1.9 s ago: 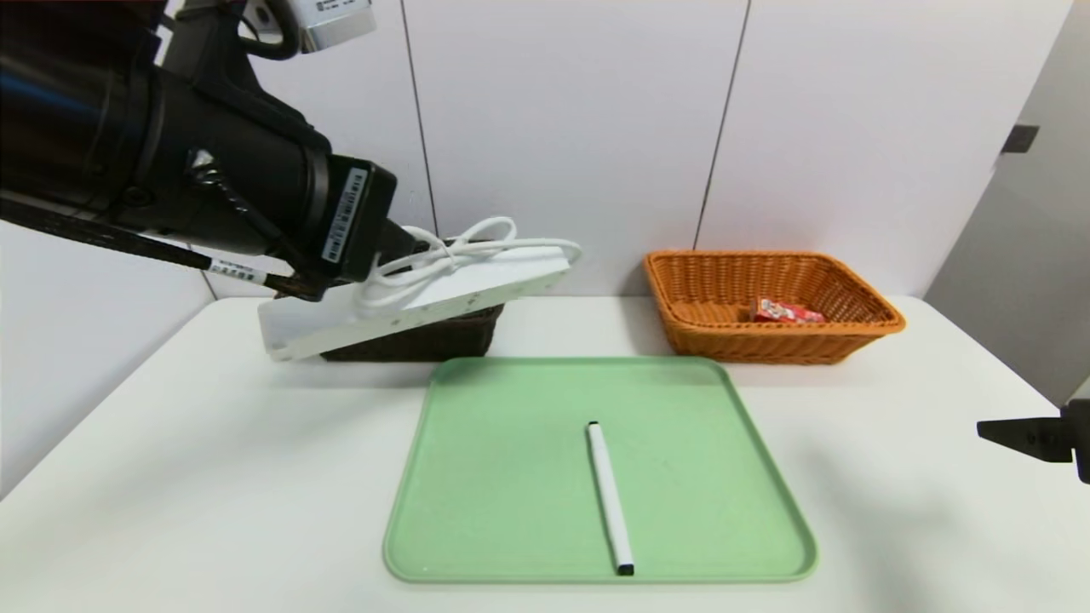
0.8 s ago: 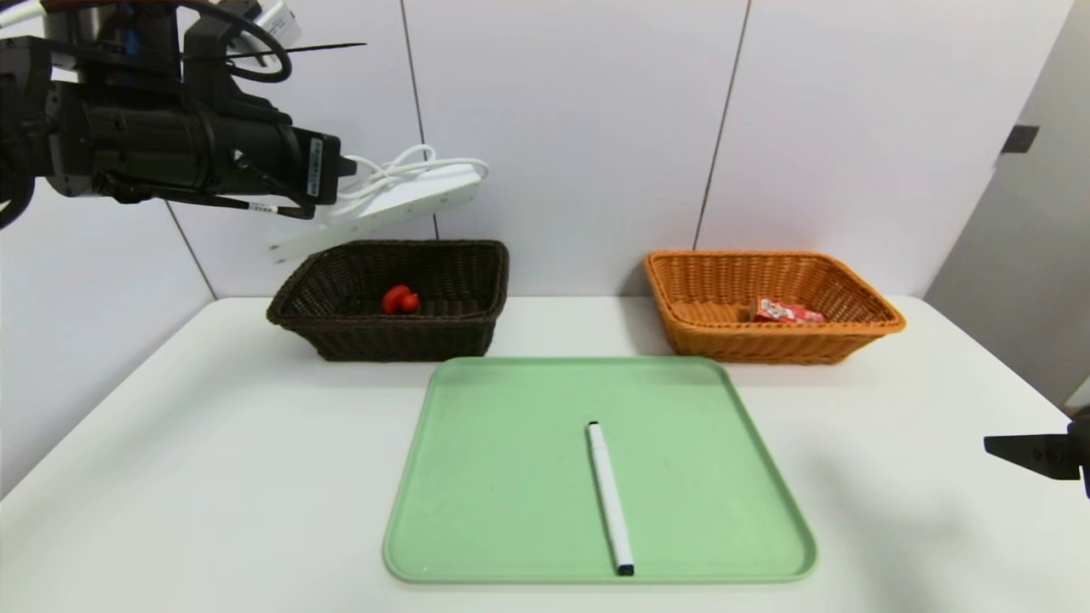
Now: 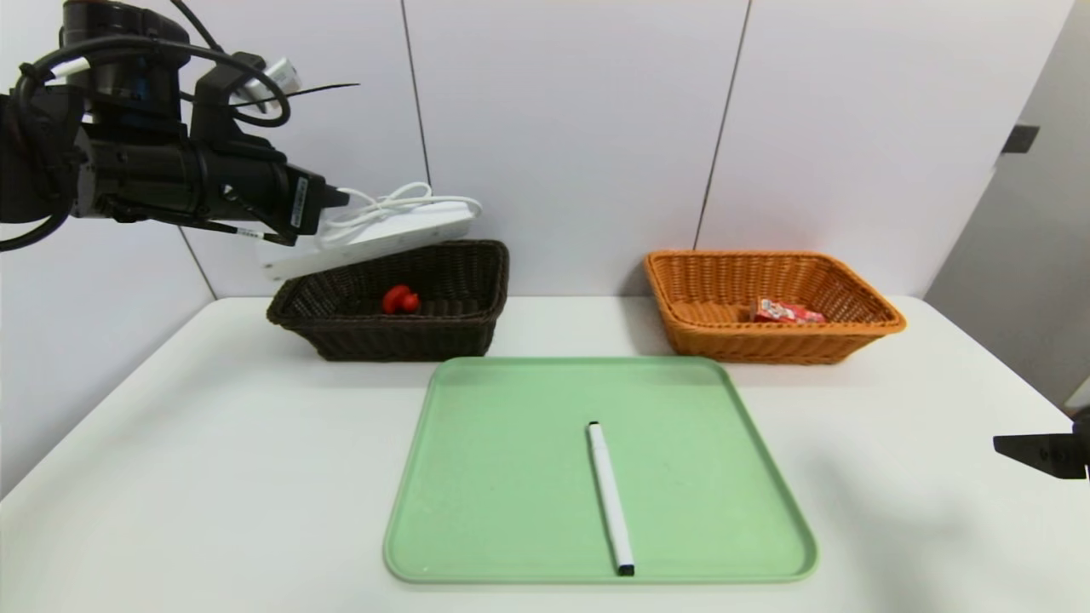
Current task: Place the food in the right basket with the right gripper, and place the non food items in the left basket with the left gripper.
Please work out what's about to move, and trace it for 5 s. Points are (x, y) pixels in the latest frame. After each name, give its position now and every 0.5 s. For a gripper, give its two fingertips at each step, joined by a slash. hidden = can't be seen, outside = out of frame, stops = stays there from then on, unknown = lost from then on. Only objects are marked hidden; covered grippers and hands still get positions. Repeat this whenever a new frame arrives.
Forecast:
white power strip with cord: (366, 235) (357, 237) (348, 239) (352, 245) (356, 250) (361, 255) (371, 264) (382, 263) (390, 271) (398, 290) (400, 296)
robot's left gripper: (342, 196)/(345, 197) (335, 202)/(337, 203) (325, 205)/(327, 207) (329, 212)/(331, 214) (331, 220)/(333, 222) (337, 227)/(339, 229) (342, 235)/(344, 237) (365, 233)/(366, 235) (365, 229)/(373, 242) (360, 215)/(384, 254) (370, 175)/(410, 219)

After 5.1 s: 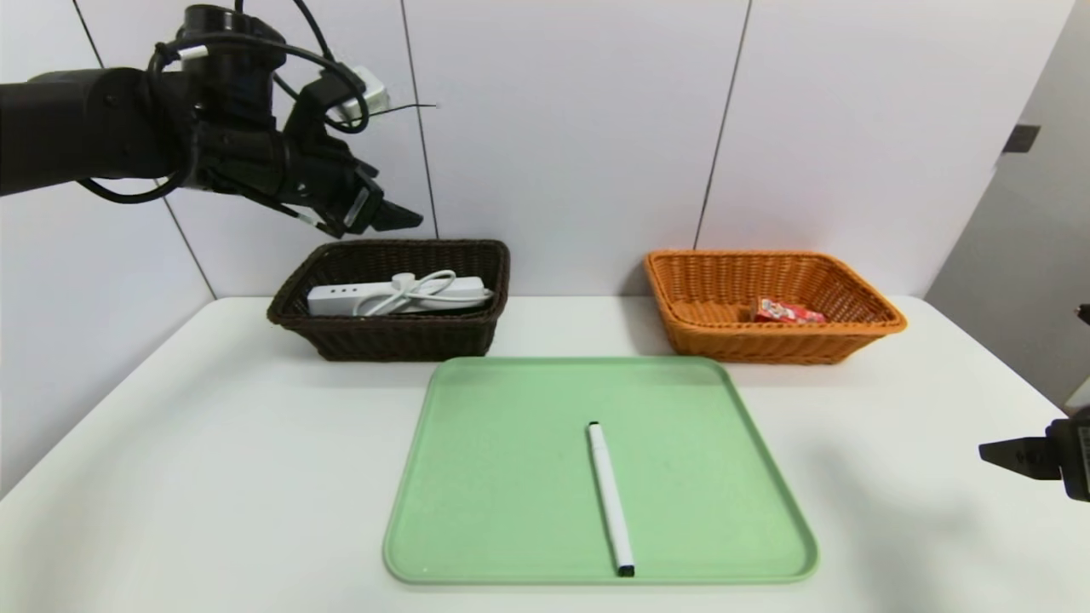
robot's left gripper: (380, 179)/(425, 218) (425, 214)/(509, 231) (474, 318)/(580, 314) (499, 402)/(607, 399) (528, 446)/(635, 448) (537, 455)/(641, 461) (547, 460)/(645, 467) (548, 467)/(644, 474) (547, 473)/(643, 479) stops

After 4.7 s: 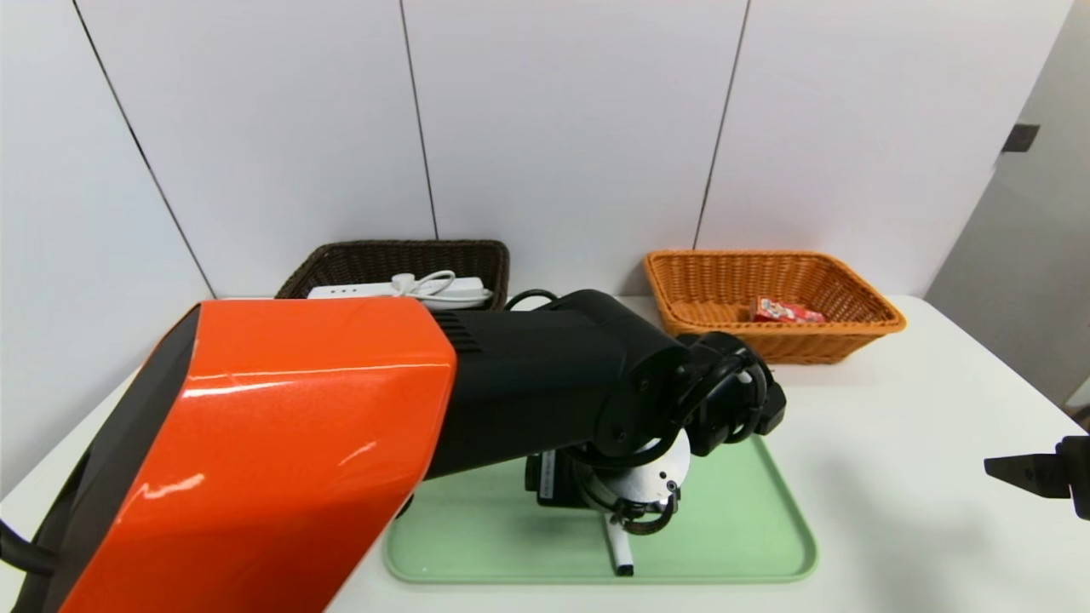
white marker pen: (610, 497) (610, 497) (609, 497) (600, 496) (590, 480) (575, 424) (491, 313) (416, 248) (390, 244) (384, 260) (383, 268)
robot's left gripper: (548, 478)/(641, 484) (548, 480)/(641, 485) (562, 483)/(627, 486) (590, 485)/(597, 485) (589, 475)/(597, 475) (580, 417)/(588, 417) (480, 298)/(488, 298) (405, 227)/(411, 226) (388, 230)/(393, 228) (385, 245)/(390, 243) (385, 250)/(390, 248)
robot's right gripper: (992, 469)/outside (995, 467)/outside (997, 467)/outside (1000, 467)/outside (1007, 472)/outside (1011, 480)/outside (1011, 484)/outside (1011, 482)/outside (1013, 476)/outside stops

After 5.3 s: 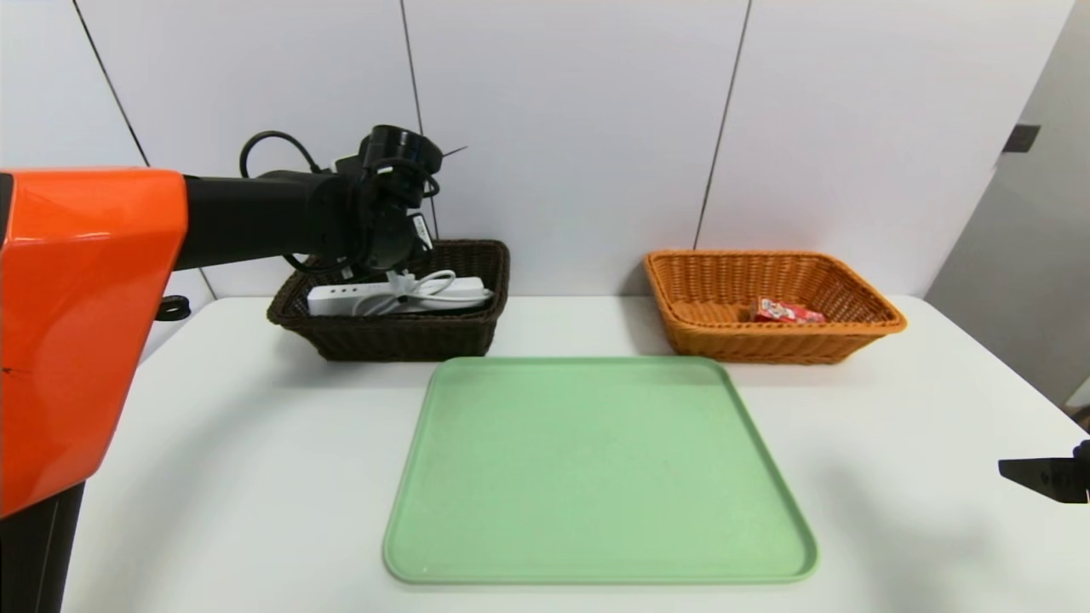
robot's left gripper: (386, 253)/(391, 252) (384, 257)/(392, 254) (364, 262)/(409, 248) (336, 245)/(401, 226) (282, 228)/(369, 236) (184, 276)/(275, 322) outside/(20, 384) outside outside outside outside
robot's right gripper: (1007, 470)/outside (1007, 469)/outside (1008, 470)/outside (1012, 465)/outside (1012, 434)/outside (989, 389)/(1079, 359) outside outside outside outside outside

